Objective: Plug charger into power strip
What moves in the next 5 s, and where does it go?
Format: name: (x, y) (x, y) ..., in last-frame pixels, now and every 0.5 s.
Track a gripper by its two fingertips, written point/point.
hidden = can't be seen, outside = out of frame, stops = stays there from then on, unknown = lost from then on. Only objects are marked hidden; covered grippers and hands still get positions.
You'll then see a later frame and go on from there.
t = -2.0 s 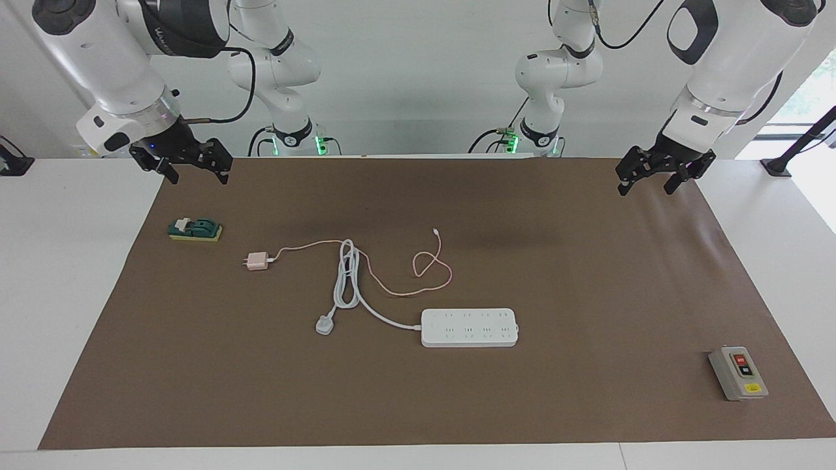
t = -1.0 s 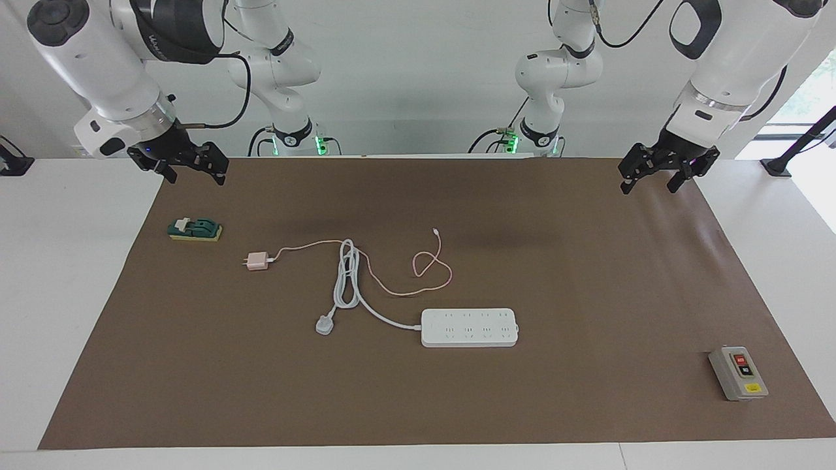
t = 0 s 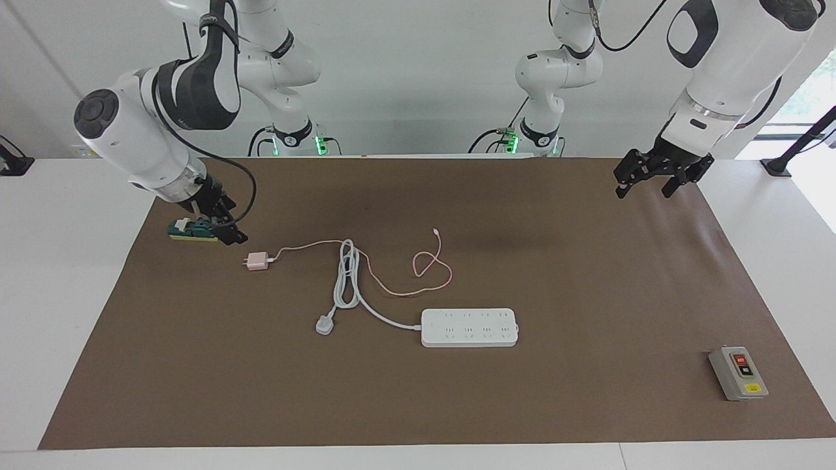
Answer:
pink charger with cable: (257, 261) (257, 261) (257, 261) (257, 261) (257, 261) (257, 261) (257, 261) (265, 260) (305, 253) (345, 246) (385, 241)
robot's left gripper: (622, 194)/(664, 193) (584, 206)/(619, 212) (565, 208)/(580, 222) (558, 231)/(554, 248) (531, 233)/(523, 254) (503, 213)/(494, 236) (470, 204)/(462, 226) (468, 217)/(463, 238) (463, 218)/(458, 238) (464, 222)/(460, 241) (466, 225)/(462, 244)
robot's right gripper: (232, 209)/(243, 240) (238, 229)/(235, 263) (245, 237)/(243, 269) (256, 245)/(256, 276) (258, 245)/(258, 275) (257, 245)/(258, 275) (258, 250)/(258, 273) (262, 258)/(261, 273) (307, 249)/(306, 266) (342, 240)/(343, 256) (385, 237)/(385, 252)

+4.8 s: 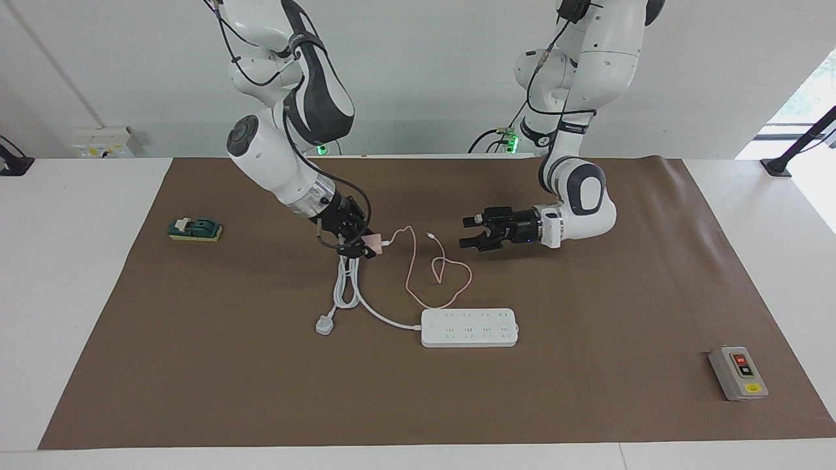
pink charger with cable: (371, 243) (404, 238) (430, 235) (451, 239) (459, 243) (460, 244) (461, 245) (462, 245) (467, 248) (472, 250) (498, 236)
robot's left gripper: (466, 224)/(462, 244) (466, 225)/(462, 245) (468, 231)/(465, 250) (464, 229)/(461, 249) (464, 229)/(461, 250) (465, 236)/(464, 254) (468, 240)/(468, 258) (462, 246)/(462, 253) (463, 246)/(463, 253) (476, 250)/(476, 258) (495, 235)/(495, 243)
robot's right gripper: (372, 239)/(373, 255) (404, 234)/(405, 249) (427, 230)/(430, 245) (448, 236)/(451, 251) (453, 242)/(456, 257) (454, 242)/(458, 257) (455, 242)/(458, 257) (455, 242)/(458, 257) (455, 242)/(458, 257) (447, 236)/(453, 267) (391, 242)/(406, 271)

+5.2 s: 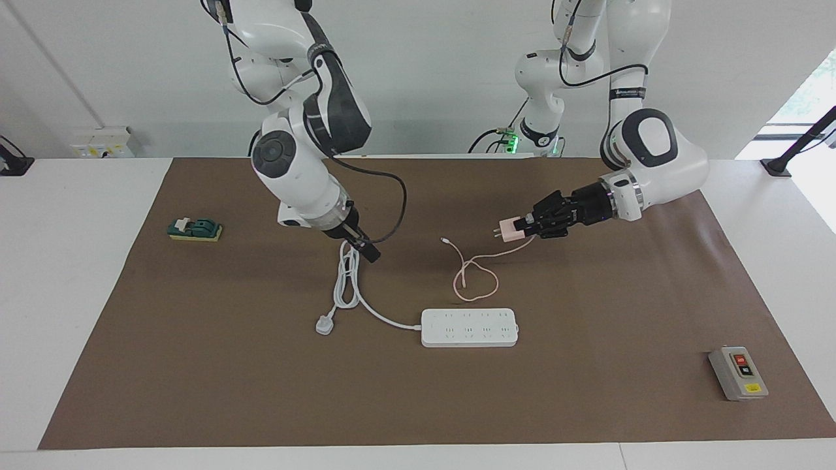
pink charger with cable: (511, 228) (595, 190) (634, 161) (634, 158) (639, 152) (624, 168) (610, 197) (572, 249) (533, 290) (518, 303) (514, 311)
robot's left gripper: (517, 227)/(519, 234) (599, 188)/(605, 193) (635, 158)/(645, 160) (636, 156)/(648, 156) (642, 151)/(651, 147) (634, 159)/(640, 151) (621, 199)/(623, 188) (584, 259)/(582, 246) (538, 296)/(536, 283) (528, 308)/(525, 296) (523, 315)/(519, 303)
robot's right gripper: (352, 232)/(375, 257) (270, 225)/(305, 239) (227, 202)/(267, 210) (210, 190)/(250, 199) (199, 189)/(238, 199) (177, 200)/(221, 199) stops

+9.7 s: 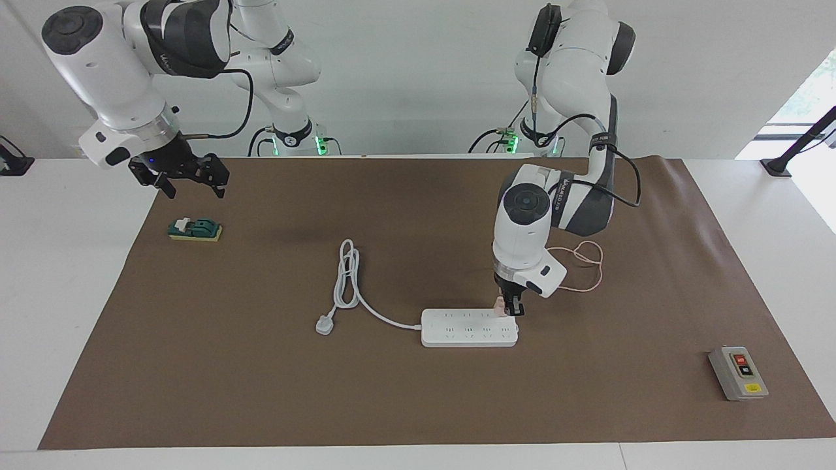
robot's left gripper: (510, 310)/(507, 298) (510, 311)/(507, 299) (510, 310)/(507, 298) (510, 308)/(508, 296) (510, 308)/(508, 296) (510, 308)/(508, 296) (510, 308)/(508, 296) (510, 315)/(508, 303) (510, 315)/(508, 303) (522, 323)/(520, 293) (627, 285)/(632, 249)

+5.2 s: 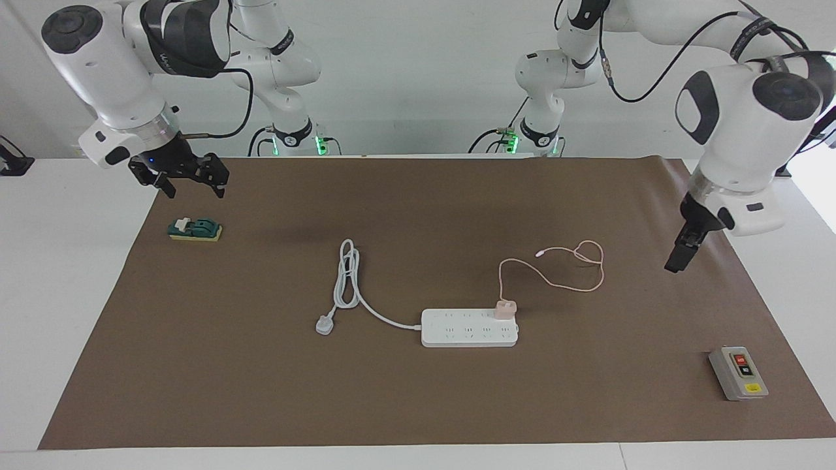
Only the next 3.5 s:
robot's left gripper: (674, 266)/(689, 233) (715, 204)/(747, 182) (649, 186)/(690, 177) (626, 174)/(669, 169) (621, 182)/(663, 179) (618, 179)/(660, 175) stops

